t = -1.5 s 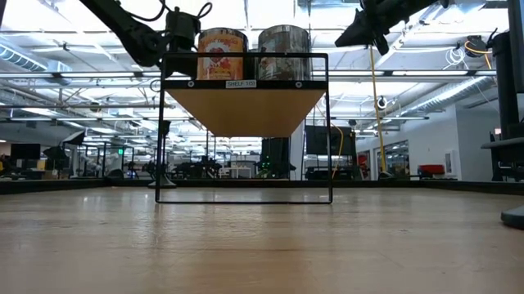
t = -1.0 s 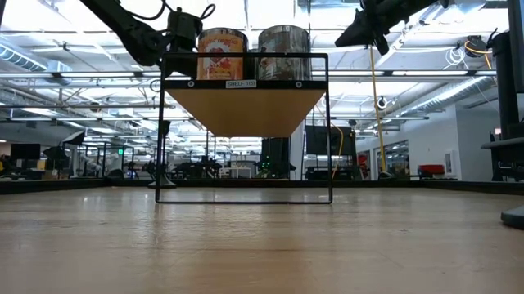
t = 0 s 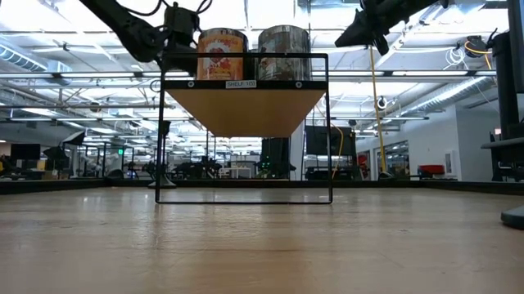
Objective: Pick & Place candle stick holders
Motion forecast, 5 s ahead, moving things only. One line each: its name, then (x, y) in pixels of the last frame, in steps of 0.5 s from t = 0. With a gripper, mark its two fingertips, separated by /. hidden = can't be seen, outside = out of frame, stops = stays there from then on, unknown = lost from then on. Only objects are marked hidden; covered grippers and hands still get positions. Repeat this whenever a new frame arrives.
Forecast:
robot's left gripper: (240, 80)/(248, 76) (234, 64)/(243, 60) (209, 43)/(219, 40) (173, 61)/(185, 60) (177, 81)/(186, 81) (160, 94)/(175, 93) (159, 111)/(176, 111) (147, 115)/(164, 116) (148, 123)/(165, 126) (149, 130)/(160, 131) (157, 135)/(158, 135)

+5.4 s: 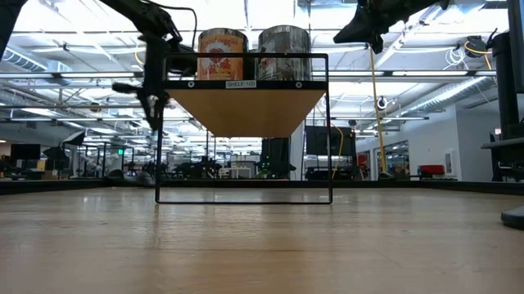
black candlestick holder: (147, 152) (141, 125) (141, 80) (177, 26) (232, 11) (257, 10) (273, 9) (281, 10) (282, 15) stops
robot's left gripper: (149, 127)/(150, 127) (139, 98)/(140, 98) (128, 53)/(129, 52) outside outside outside outside outside outside outside outside
robot's right gripper: (333, 35)/(333, 35) (330, 27)/(330, 27) (300, 3)/(300, 3) outside/(266, 0) outside outside outside outside outside outside (252, 1)/(252, 1)

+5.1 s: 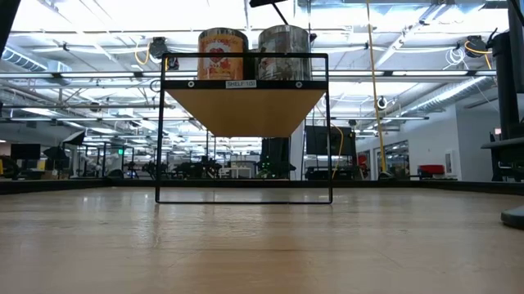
black candlestick holder: (283, 18) (286, 20) (286, 30) (286, 44) (288, 49) (289, 53) hidden hidden hidden hidden hidden
robot's left gripper: outside outside outside (206, 24)/(211, 20) (207, 35)/(211, 32) (189, 38)/(192, 33) (183, 45)/(186, 40) stops
robot's right gripper: (252, 1)/(253, 1) outside outside (268, 29)/(268, 29) (272, 40)/(272, 40) (264, 52)/(264, 52) (255, 60)/(255, 60) (255, 69)/(256, 69) (256, 75)/(257, 75) (255, 79)/(256, 80) (255, 82)/(256, 82)

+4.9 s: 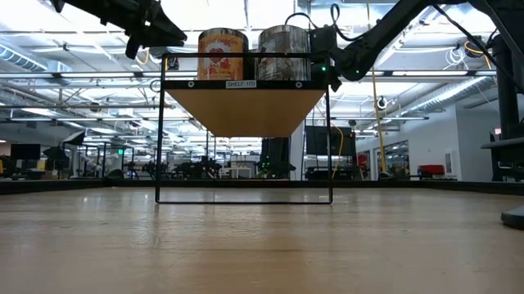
robot's left gripper: (184, 43)/(187, 38) (184, 43)/(187, 38) (184, 44)/(186, 39) (184, 44)/(186, 39) (183, 46)/(186, 41) (183, 48)/(185, 43) (182, 50)/(184, 45) (186, 42)/(185, 36) (159, 43)/(155, 36) (154, 40)/(149, 33) (151, 37)/(146, 30)
robot's right gripper: (255, 84)/(256, 84) (255, 81)/(256, 81) (256, 81)/(256, 81) (255, 83)/(257, 84) (254, 86)/(259, 89) (272, 86)/(279, 89) (311, 69)/(315, 73) (349, 25)/(348, 35) outside outside outside

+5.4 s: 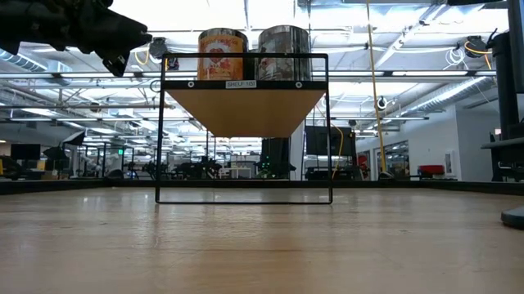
robot's right gripper: outside outside outside outside outside outside/(505, 2) outside outside outside outside outside

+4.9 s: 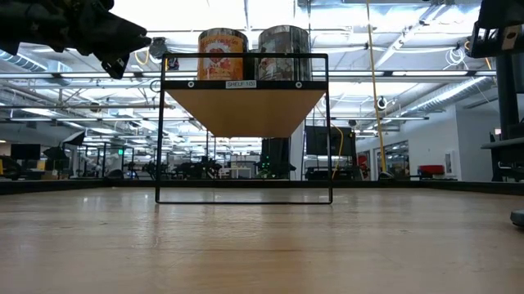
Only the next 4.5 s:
black candlestick holder: (519, 217) (519, 218) (520, 219) (519, 216) (519, 216) (518, 217) (515, 215) (500, 141) (470, 73) (380, 39)
robot's right gripper: outside outside outside outside outside outside outside/(521, 40) (495, 17)/(495, 20) outside outside

